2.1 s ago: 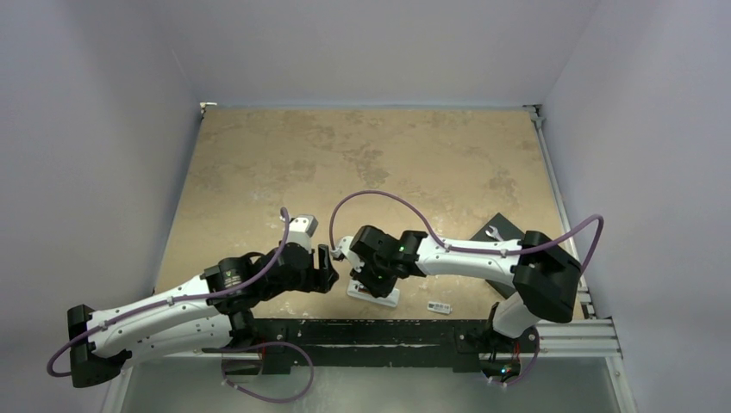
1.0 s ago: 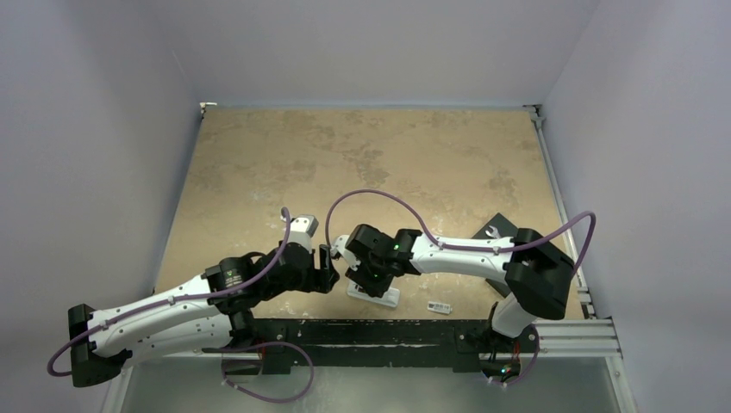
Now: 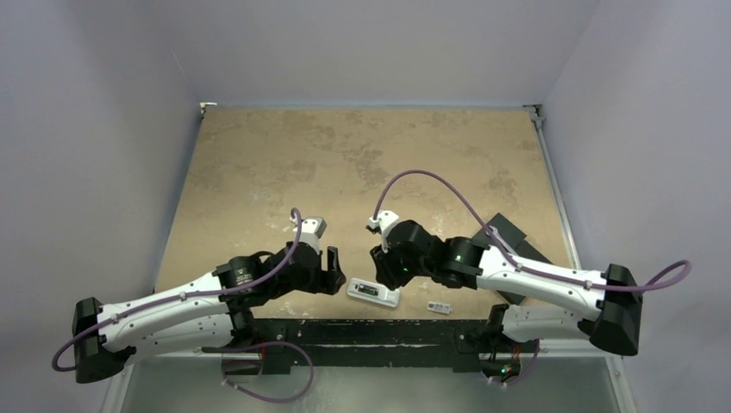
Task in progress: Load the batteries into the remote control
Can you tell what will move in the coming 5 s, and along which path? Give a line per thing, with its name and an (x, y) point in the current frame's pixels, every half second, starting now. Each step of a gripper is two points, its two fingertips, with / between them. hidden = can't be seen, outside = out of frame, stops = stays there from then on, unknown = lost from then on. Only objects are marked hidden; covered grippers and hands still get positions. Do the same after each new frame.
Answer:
robot's left gripper: (321, 274)/(344, 279) (335, 278)/(357, 283) (341, 284)/(358, 286) (348, 288)/(358, 289) stops
robot's right gripper: (377, 278)/(384, 272) (389, 283)/(397, 279) (385, 289)/(392, 287) (382, 293)/(390, 292) (380, 294)/(387, 293) (379, 293)/(384, 293) (377, 290)/(381, 290) (377, 289)/(380, 289) (376, 289)/(376, 289) stops

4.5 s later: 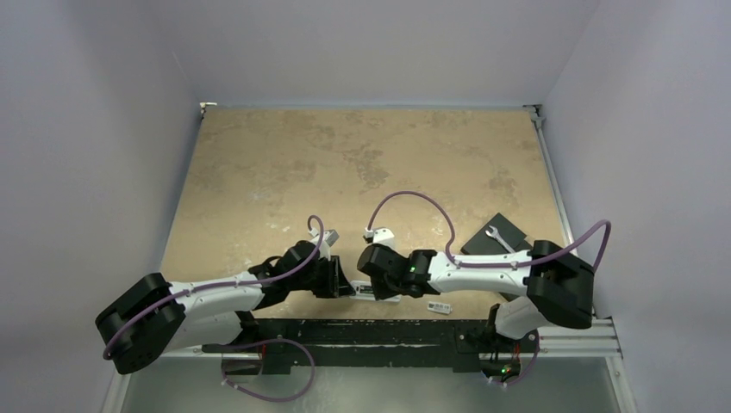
robot's left gripper: (352, 292)/(355, 292) (352, 291)/(355, 291) (352, 291)/(355, 291) (350, 292)/(354, 292) (349, 284)/(361, 284) (360, 267)/(363, 267) (362, 271)/(362, 271) (361, 276)/(361, 276) (355, 283)/(355, 283) (349, 286)/(349, 286) (344, 285)/(344, 285)
robot's right gripper: (375, 292)/(375, 292) (371, 290)/(371, 290) (373, 290)/(373, 290) (371, 285)/(373, 284) (387, 290)/(388, 290) (397, 304)/(397, 304) (396, 306)/(396, 306) (393, 300)/(393, 300) (392, 284)/(392, 284) (384, 275)/(384, 275) (381, 267)/(382, 267)

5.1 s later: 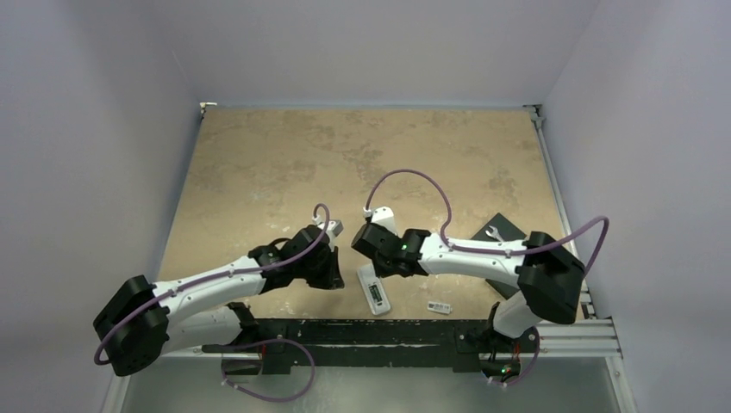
robot's left gripper: (344, 284)/(344, 284) (336, 271)/(345, 273) (322, 261)/(340, 264) stops
robot's right gripper: (382, 266)/(384, 265) (390, 271)/(410, 266) (402, 292)/(435, 285) (416, 303)/(450, 299) (431, 309)/(438, 308) (432, 312)/(432, 312) (429, 314)/(429, 314) (430, 312)/(431, 312) (437, 293)/(438, 293) (429, 283)/(447, 285) (422, 286)/(456, 289)

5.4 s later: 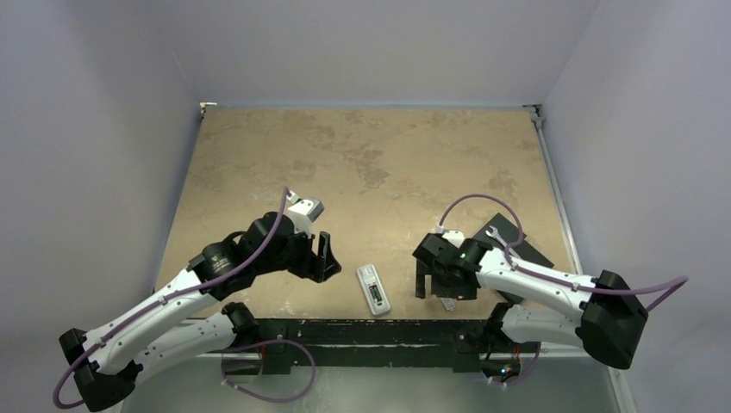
small white battery cover: (445, 299) (445, 299) (444, 299) (441, 299) (436, 300) (433, 300) (422, 299) (402, 296) (384, 296) (379, 296) (377, 296)
robot's right gripper: (423, 294)/(456, 297) (420, 297)/(454, 300) (418, 298)/(451, 300) (423, 299)/(446, 300) (424, 302)/(441, 302) (427, 303)/(436, 303) (418, 303)/(427, 302) (398, 298)/(407, 297) (382, 298)/(390, 296) (377, 297)/(385, 295) (373, 298)/(381, 295)

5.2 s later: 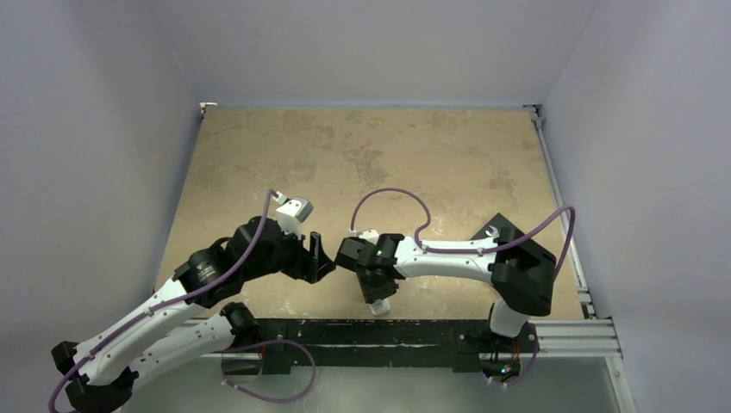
robot's right gripper: (372, 300)/(380, 297) (373, 300)/(381, 298) (374, 299)/(382, 296) (373, 296)/(381, 294) (373, 296)/(380, 294) (372, 296)/(382, 292) (370, 294)/(386, 289) (369, 289)/(386, 284) (381, 288)/(381, 287) (378, 292)/(378, 292) (379, 296)/(379, 296)

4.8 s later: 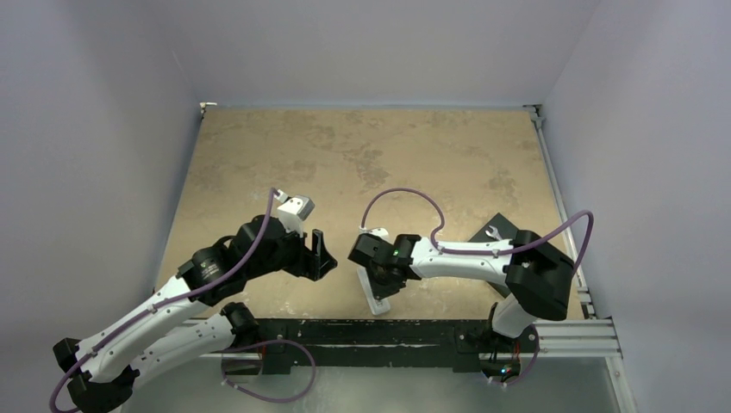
robot's left gripper: (315, 254)/(335, 262) (315, 254)/(336, 262) (315, 254)/(336, 262) (315, 254)/(336, 262) (316, 254)/(337, 262) (315, 254)/(337, 262) (315, 254)/(337, 261) (315, 254)/(337, 262) (317, 256)/(342, 264) (330, 270)/(351, 273) (346, 266)/(361, 267)
robot's right gripper: (379, 296)/(379, 296) (376, 296)/(382, 295) (364, 291)/(395, 283) (364, 292)/(396, 285) (363, 295)/(391, 289) (361, 298)/(385, 291) (364, 298)/(381, 294) (368, 302)/(386, 297) (365, 306)/(382, 301) (367, 296)/(381, 294) (368, 285)/(380, 283)

